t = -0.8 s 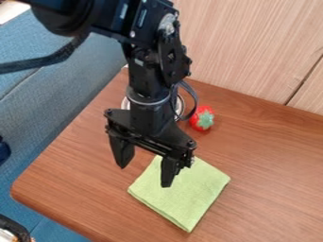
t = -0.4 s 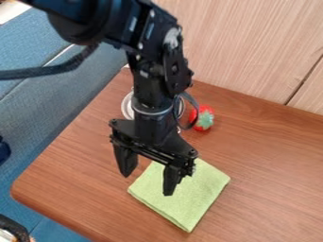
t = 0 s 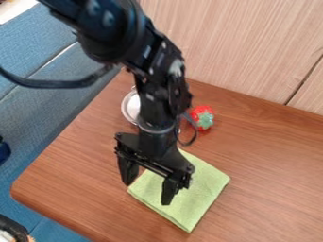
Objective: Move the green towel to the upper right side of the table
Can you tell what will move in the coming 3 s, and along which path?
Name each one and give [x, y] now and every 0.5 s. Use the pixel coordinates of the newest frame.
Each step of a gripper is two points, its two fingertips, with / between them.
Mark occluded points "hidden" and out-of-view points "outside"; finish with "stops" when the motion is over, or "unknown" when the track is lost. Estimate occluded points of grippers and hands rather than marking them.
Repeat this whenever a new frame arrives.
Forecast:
green towel: [179, 186] [181, 184] [197, 176] [233, 159] [264, 146] [267, 144] [270, 142]
red toy strawberry: [202, 118] [202, 118] [203, 118] [206, 116] stops
black robot gripper: [128, 185]/[166, 205] [138, 191]/[173, 210] [160, 186]/[193, 205] [199, 167]/[231, 184] [230, 152]/[262, 168] [233, 149]/[267, 165] [236, 148]/[270, 164]

